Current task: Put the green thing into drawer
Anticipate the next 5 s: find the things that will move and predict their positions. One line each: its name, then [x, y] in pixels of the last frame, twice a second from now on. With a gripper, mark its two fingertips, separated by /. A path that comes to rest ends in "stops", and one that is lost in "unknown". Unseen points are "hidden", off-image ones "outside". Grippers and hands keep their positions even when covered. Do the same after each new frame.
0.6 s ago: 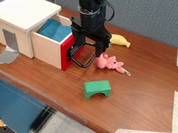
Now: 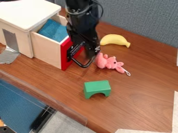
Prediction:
green arch block: [97, 89] [97, 89] [97, 89] [97, 89] [97, 89] [98, 89] [98, 87] [90, 74] [81, 54] [72, 35] [65, 23]
black robot gripper: [76, 49]/[90, 59] [82, 60]/[92, 71] [87, 71]/[93, 83] [90, 78]/[95, 91] [91, 83]/[95, 96] [95, 87]/[99, 100] [99, 87]/[103, 95] [91, 74]/[96, 81] [82, 55]/[87, 61] [72, 36]/[79, 42] [65, 25]/[71, 30]

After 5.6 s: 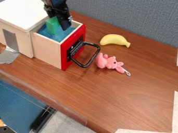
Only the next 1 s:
green arch block: [58, 24] [59, 30] [61, 35]
black robot gripper: [58, 25]/[65, 30] [55, 25]/[65, 31] [53, 23]/[66, 30]

